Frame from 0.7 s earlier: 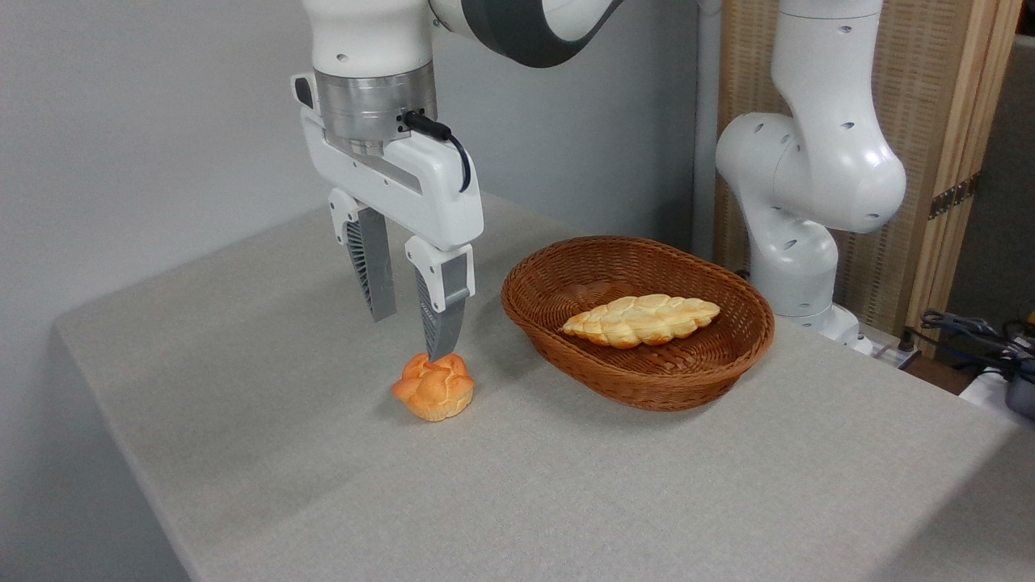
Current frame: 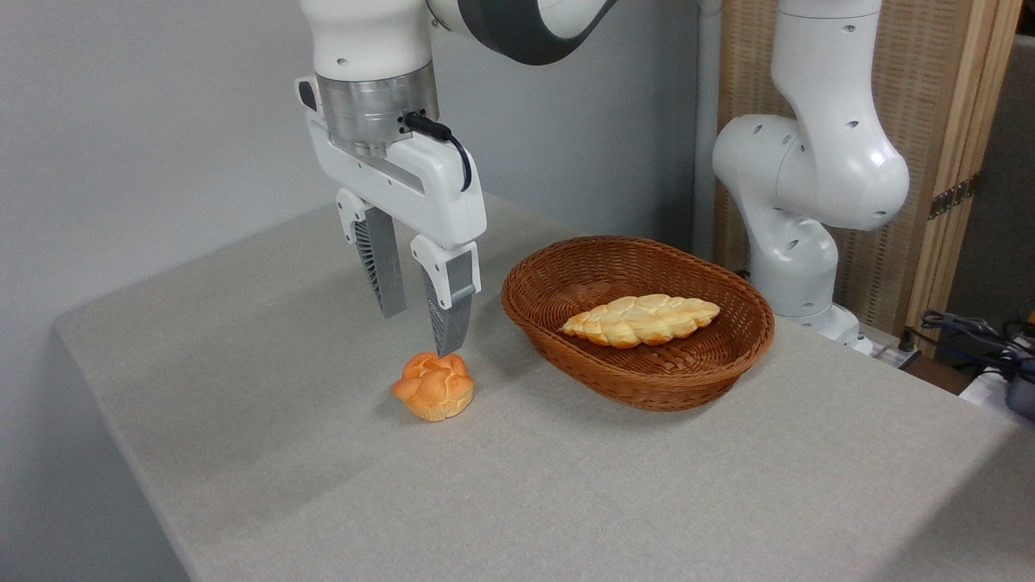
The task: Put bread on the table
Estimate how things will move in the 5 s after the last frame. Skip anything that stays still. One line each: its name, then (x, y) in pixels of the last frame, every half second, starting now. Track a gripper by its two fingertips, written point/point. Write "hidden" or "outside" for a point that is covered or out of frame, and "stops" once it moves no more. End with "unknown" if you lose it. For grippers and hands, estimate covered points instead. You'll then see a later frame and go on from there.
robot gripper: (448, 354)/(393, 315) (487, 341)/(437, 301) (526, 327)/(481, 286) (564, 314)/(526, 272) (584, 322)/(558, 275) (603, 330)/(590, 278) (616, 339)/(607, 286) (621, 346)/(613, 296) (623, 347)/(616, 305) (624, 347)/(619, 314) (618, 340)/(616, 314)

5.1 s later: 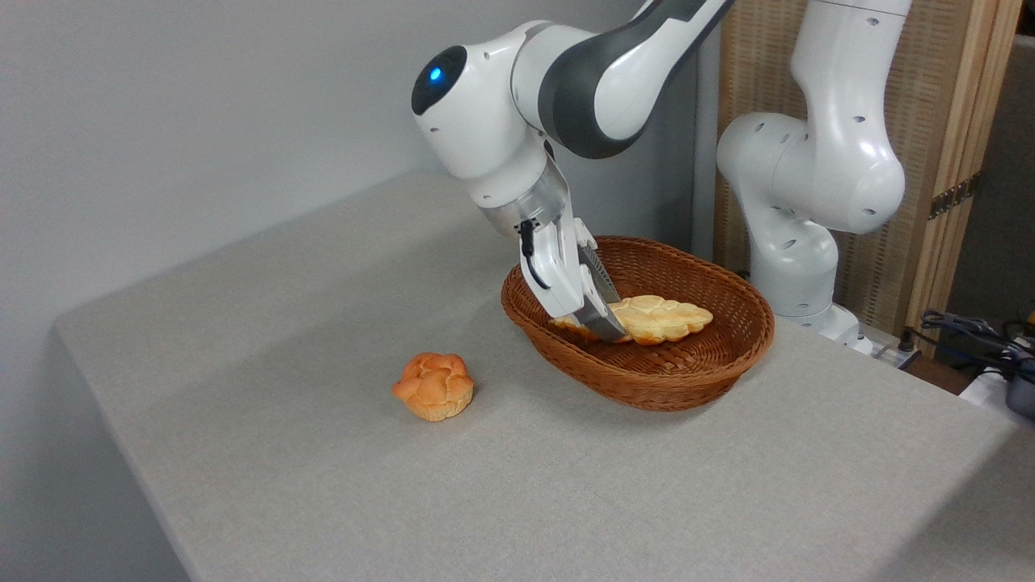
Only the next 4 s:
long braided bread loaf: (634, 318) (607, 286) (558, 303) (518, 348) (509, 373) (507, 382) (505, 387) (496, 397) (493, 399)
robot gripper: (616, 338)/(615, 314) (587, 296)/(588, 276) (537, 308)/(540, 286) (491, 349)/(502, 326) (475, 373)/(493, 348) (472, 382)/(493, 355) (468, 388)/(496, 350) (465, 396)/(501, 342) (445, 382)/(459, 327)

